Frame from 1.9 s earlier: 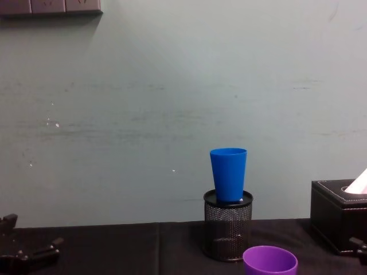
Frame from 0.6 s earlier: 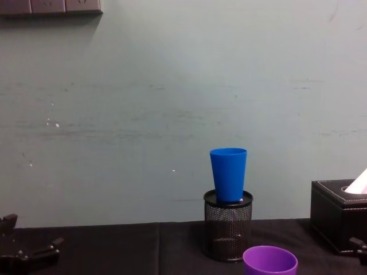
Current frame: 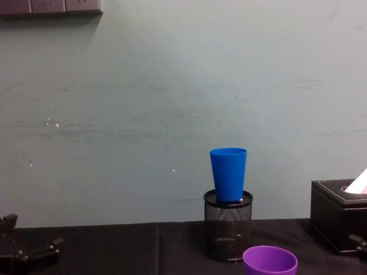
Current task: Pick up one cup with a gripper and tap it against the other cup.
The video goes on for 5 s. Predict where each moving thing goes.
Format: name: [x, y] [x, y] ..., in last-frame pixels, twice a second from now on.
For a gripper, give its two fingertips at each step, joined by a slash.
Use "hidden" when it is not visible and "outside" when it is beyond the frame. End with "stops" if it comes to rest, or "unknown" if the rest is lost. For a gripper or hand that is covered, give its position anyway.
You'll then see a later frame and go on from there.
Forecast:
purple plastic cup: [270, 268] [270, 268] [270, 268] [270, 268] [270, 268] [270, 268] [271, 268] [271, 267] [268, 250] [266, 208] [265, 196]
robot's right gripper: [352, 239]/outside [353, 242]/outside outside/[351, 270] outside/[305, 258] outside/[288, 255] outside/[279, 254] [244, 274]/[278, 253] [247, 272]/[274, 255] [243, 246]/[268, 227] [242, 189]/[267, 174] [241, 181]/[266, 167]

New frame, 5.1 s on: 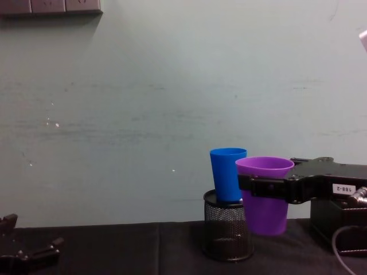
purple plastic cup: [264, 195] [264, 195] [264, 195] [264, 195] [264, 195] [264, 195] [264, 195] [264, 196] [255, 189] [247, 184] [241, 180]
robot's right gripper: [241, 181]/[266, 167] [241, 181]/[266, 167] [241, 181]/[266, 167] [241, 181]/[266, 167] [241, 181]/[266, 167] [241, 181]/[266, 167] [241, 181]/[266, 167] [241, 181]/[266, 167] [233, 176]/[258, 165] [223, 172]/[248, 165] [217, 168]/[242, 162]

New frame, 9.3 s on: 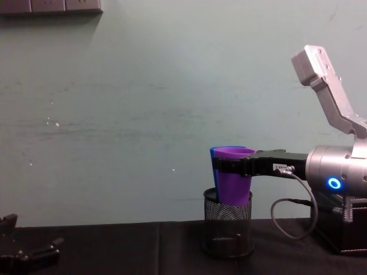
purple plastic cup: [234, 175] [234, 175] [234, 175] [234, 175] [237, 203] [240, 230] [246, 251] [253, 265] stops
robot's right gripper: [215, 162]/[240, 156] [215, 162]/[240, 156] [215, 162]/[240, 156] [215, 162]/[240, 156] [209, 173]/[234, 165] [215, 213]/[240, 200] [224, 258]/[249, 238] [229, 272]/[254, 251] [228, 274]/[254, 253] [224, 273]/[258, 244] [232, 206]/[270, 186]

